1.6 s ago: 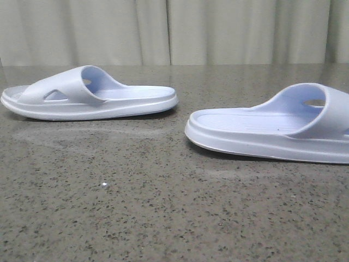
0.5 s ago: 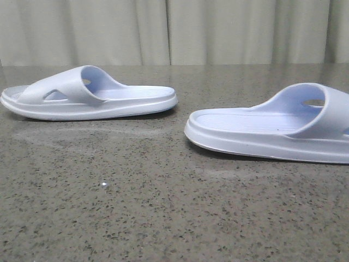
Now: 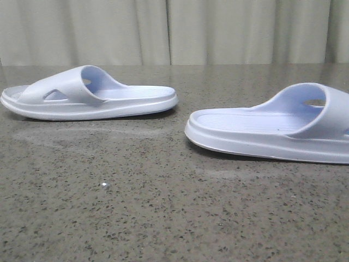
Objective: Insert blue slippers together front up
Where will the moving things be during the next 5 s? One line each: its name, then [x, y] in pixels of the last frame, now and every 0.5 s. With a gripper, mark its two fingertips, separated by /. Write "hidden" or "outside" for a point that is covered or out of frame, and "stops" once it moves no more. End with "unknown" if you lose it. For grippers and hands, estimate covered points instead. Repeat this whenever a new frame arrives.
pale blue slipper: [89, 97] [89, 97] [89, 97] [89, 97] [89, 97] [89, 97] [89, 97] [86, 93] [81, 88] [76, 83] [87, 44]
pale blue slipper: [286, 128] [286, 128] [286, 128] [286, 128] [286, 128] [282, 127] [279, 126] [274, 102] [270, 72] [265, 42] [246, 21]
left gripper: outside outside outside outside outside outside [10, 71]/[1, 102] [8, 67]/[1, 92] [6, 61]/[0, 81] [3, 55]/[0, 69] [9, 27]/[2, 39]

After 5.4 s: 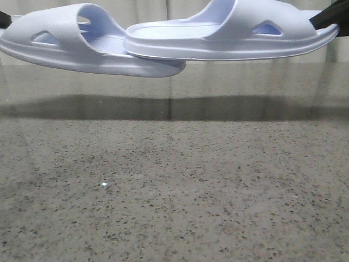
pale blue slipper: [88, 45] [99, 70] [94, 72] [89, 74] [99, 82] [113, 92] [126, 102] [129, 104] stops
pale blue slipper: [232, 33] [184, 53] [174, 63] [163, 73] [169, 75] [180, 76] [190, 76] [193, 78] stops
left gripper: [10, 20]/[3, 34] [37, 20]/[23, 35] [30, 23]/[17, 38] [23, 26]/[11, 41] outside outside outside outside outside outside outside
right gripper: [311, 22]/[323, 36] [251, 51]/[263, 61] [248, 41]/[257, 55] [245, 31]/[252, 50] outside outside outside outside outside outside outside

